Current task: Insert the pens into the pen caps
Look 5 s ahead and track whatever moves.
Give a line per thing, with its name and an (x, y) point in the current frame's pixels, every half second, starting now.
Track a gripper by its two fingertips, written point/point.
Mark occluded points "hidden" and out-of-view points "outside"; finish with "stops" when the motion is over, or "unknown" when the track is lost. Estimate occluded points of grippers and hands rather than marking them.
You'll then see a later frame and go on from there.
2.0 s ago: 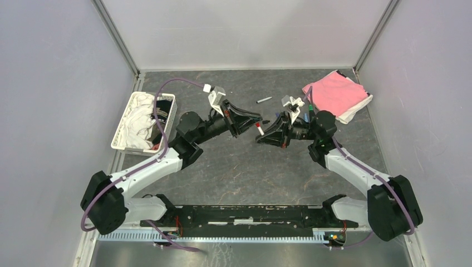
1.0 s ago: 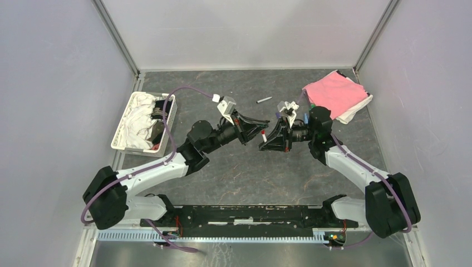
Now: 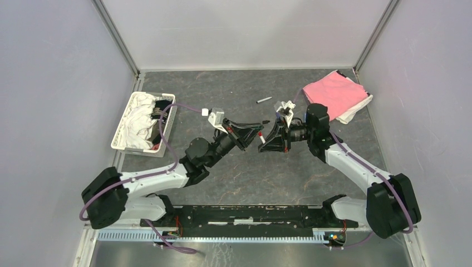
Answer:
white pen with red tip: (263, 141) (262, 144) (262, 141) (274, 126) (293, 120) (303, 123) (297, 127) (290, 131) stops
red pen cap: (260, 133) (260, 137) (260, 133) (270, 117) (289, 112) (300, 115) (293, 119) (287, 123) stops
robot's left gripper: (264, 130)/(264, 130) (268, 139)/(268, 139) (261, 137)/(261, 137) (242, 146)/(256, 154) (238, 147)/(254, 154) (239, 143)/(256, 150) (236, 141)/(253, 148) (231, 138)/(249, 143) (253, 100)/(267, 104) (257, 97)/(262, 101) (256, 99)/(262, 103)
robot's right gripper: (258, 146)/(258, 146) (260, 154)/(260, 154) (258, 153)/(258, 153) (261, 133)/(262, 133) (301, 123)/(302, 123) (297, 129)/(300, 127) (293, 124)/(296, 122) (281, 110)/(286, 99) (288, 120)/(295, 110) (294, 121)/(300, 112) (293, 123)/(299, 113)

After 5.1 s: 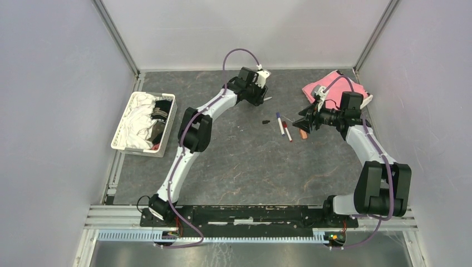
white pen with black tip: (264, 100) (259, 104) (251, 125) (259, 152) (269, 155) (271, 155) (271, 154) (272, 152) (272, 150) (267, 151) (267, 152)
robot's left gripper: (257, 98)/(262, 102) (262, 103)/(262, 103) (239, 129)/(239, 129) (263, 158)/(263, 158) (261, 159)/(266, 156) (233, 144)/(249, 146) (230, 139)/(247, 141) (232, 140)/(248, 142) (245, 149)/(256, 150) (256, 150)/(263, 147) (263, 145)/(266, 144)
robot's right gripper: (293, 123)/(299, 113) (294, 124)/(299, 115) (292, 125)/(297, 116) (282, 130)/(287, 121) (278, 135)/(283, 127) (270, 153)/(276, 143) (270, 160)/(277, 152) (274, 153)/(274, 153) (275, 150)/(275, 150) (269, 152)/(269, 152) (267, 152)/(267, 152)

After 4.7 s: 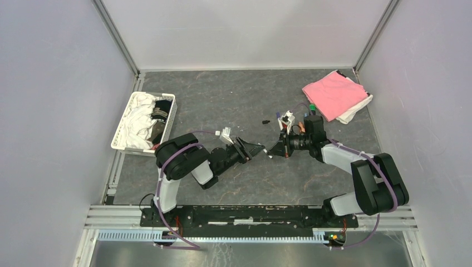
white pen with black tip: (267, 152) (267, 152) (269, 153) (271, 151) (279, 143) (291, 139) (296, 137) stops
black pen cap: (266, 122) (266, 122) (266, 122) (266, 122) (266, 122) (266, 122) (266, 122) (266, 122) hidden hidden (238, 162)
robot's left gripper: (260, 149)/(264, 146) (266, 144)/(266, 144) (269, 146)/(269, 146) (272, 144)/(272, 144) (253, 141)/(255, 139) (260, 105)/(268, 110) (255, 121)/(260, 130) (261, 118)/(264, 126) (267, 123)/(267, 125) (246, 152)/(246, 152) (236, 155)/(237, 163)
robot's right gripper: (268, 152)/(268, 152) (267, 153)/(267, 153) (265, 156)/(268, 151) (265, 154)/(265, 154) (276, 147)/(276, 147) (290, 140)/(290, 140) (295, 139)/(295, 139) stops

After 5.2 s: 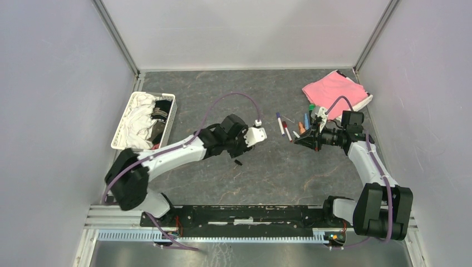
white pen with black tip: (297, 136) (297, 136) (297, 136) (296, 136) (296, 136) (296, 136) (293, 138) (274, 146) (271, 132) (273, 131) (270, 134)
black pen cap: (238, 162) (238, 162) (238, 162) (238, 162) (238, 163) (238, 162) (242, 155) (249, 135) (252, 126) (261, 120) (262, 120)
robot's left gripper: (240, 141)/(243, 151) (224, 142)/(231, 143) (232, 161)/(239, 155) (237, 163)/(242, 159) (232, 164)/(237, 160) (235, 162)/(236, 161) (240, 153)/(241, 152) (248, 130)/(249, 131) (251, 122)/(252, 123) (260, 117)/(260, 117) (260, 116)/(261, 117)
robot's right gripper: (295, 139)/(295, 139) (295, 140)/(295, 140) (294, 140)/(294, 140) (294, 140)/(294, 140) (294, 140)/(294, 140) (294, 140)/(294, 140) (292, 142)/(292, 141) (271, 148)/(271, 148) (266, 135)/(266, 134) (266, 135)/(266, 135) (264, 138)/(264, 138)

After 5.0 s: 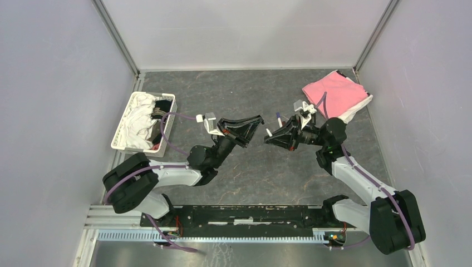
robot's left gripper: (260, 116)/(261, 117) (258, 115)/(259, 115) (260, 115)/(261, 115) (263, 116)/(264, 117) (263, 116)/(264, 117) (264, 117)/(265, 118) (264, 117)/(264, 117) (265, 118)/(265, 118) (266, 120)/(267, 120) (269, 122)/(269, 123) (268, 124)/(270, 127)

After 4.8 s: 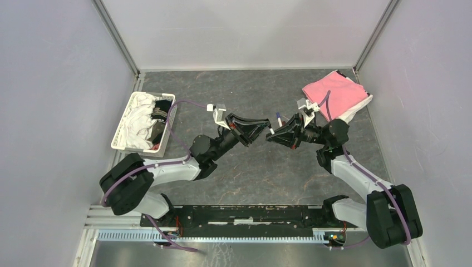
white pen with black tip: (272, 132) (271, 133) (271, 133) (271, 134) (271, 134) (272, 133) (273, 135) (274, 139) (275, 143) (275, 145) (274, 147)
black pen cap: (269, 125) (267, 125) (267, 126) (268, 127) (268, 128) (269, 127) (271, 128) (274, 132) (277, 136) (278, 139) (277, 140)
robot's left gripper: (269, 122)/(270, 122) (266, 125)/(269, 130) (256, 122)/(264, 132) (265, 114)/(272, 122) (269, 116)/(275, 120) (272, 119)/(274, 120) (275, 118)/(276, 118) (281, 127)/(282, 128) (285, 132)/(285, 132) (283, 138)/(283, 139) (281, 138)/(281, 139)
robot's right gripper: (266, 136)/(266, 136) (266, 136)/(266, 136) (266, 138)/(266, 137) (266, 138)/(266, 138) (266, 137)/(266, 137) (266, 137)/(266, 137) (267, 136)/(267, 136) (267, 144)/(267, 144) (268, 147)/(268, 147) (268, 152)/(268, 152) (268, 151)/(268, 151)

